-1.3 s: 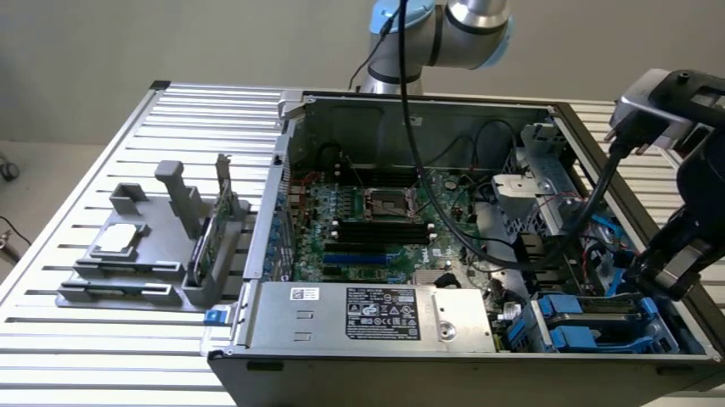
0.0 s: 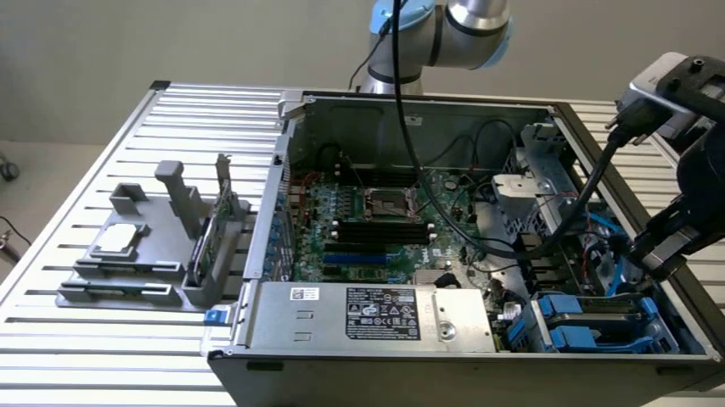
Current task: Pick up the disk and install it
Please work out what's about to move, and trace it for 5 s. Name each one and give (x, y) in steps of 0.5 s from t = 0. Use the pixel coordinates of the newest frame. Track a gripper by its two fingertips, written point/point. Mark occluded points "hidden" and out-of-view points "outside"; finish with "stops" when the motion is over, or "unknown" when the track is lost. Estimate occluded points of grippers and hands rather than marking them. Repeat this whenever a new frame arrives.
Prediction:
gripper: (645, 251)/(631, 265) (650, 237)/(634, 251) (654, 232)/(638, 245) (663, 236)/(644, 248) (668, 241)/(648, 252) (662, 244)/(642, 255) (661, 247)/(641, 257) (666, 251)/(644, 260) (670, 256)/(648, 264) (670, 260)/(647, 267) (667, 263)/(643, 269)

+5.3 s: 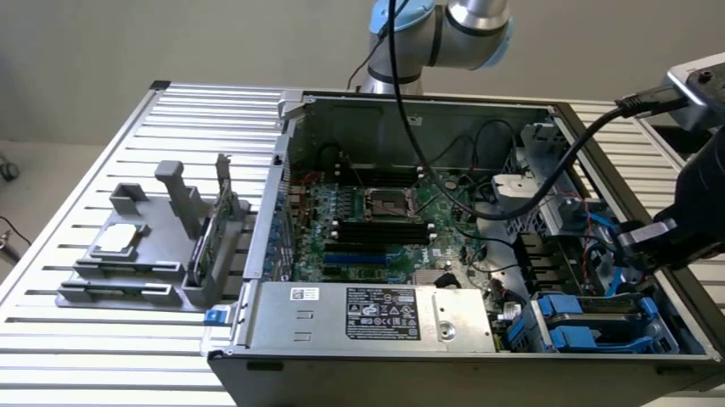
gripper: (666, 266)/(642, 271) (666, 270)/(641, 274) (666, 274)/(641, 277) (666, 279)/(640, 280) (666, 283)/(640, 283) (666, 287)/(639, 286) (664, 291)/(637, 288) stops

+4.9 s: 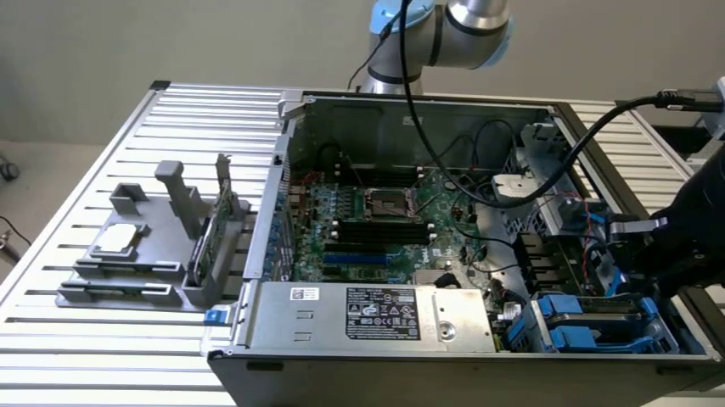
gripper: (660, 292)/(634, 288) (659, 295)/(633, 290) (659, 298)/(633, 292) (659, 301)/(633, 294) (656, 301)/(630, 293) (656, 301)/(631, 293) (656, 304)/(630, 295) stops

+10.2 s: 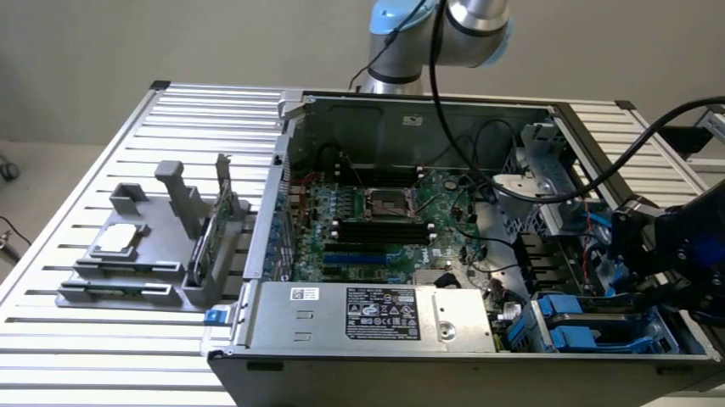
gripper: (639, 305)/(620, 289) (639, 304)/(619, 288) (638, 301)/(619, 285) (638, 300)/(618, 283) (638, 299)/(619, 282) (633, 294)/(624, 286) (631, 292)/(625, 286) (630, 291)/(623, 285) (624, 290)/(618, 285) (616, 290)/(610, 284) (612, 288)/(606, 282)

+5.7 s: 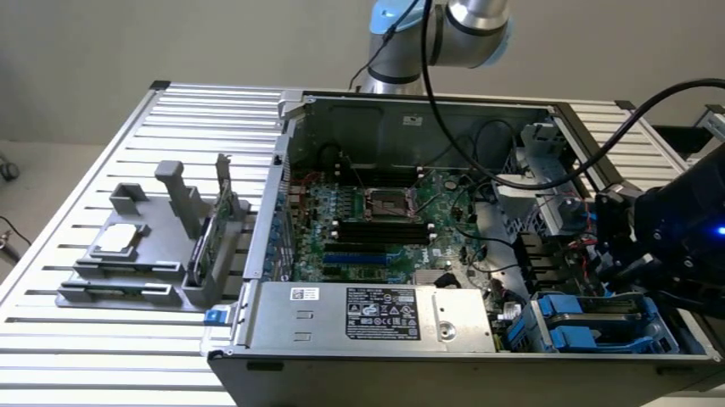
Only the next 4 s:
gripper: (610, 287)/(604, 281) (612, 288)/(606, 282) (613, 289)/(607, 282) (613, 289)/(608, 283) (614, 290)/(609, 284) (617, 292)/(612, 285) (618, 298)/(613, 291) stops

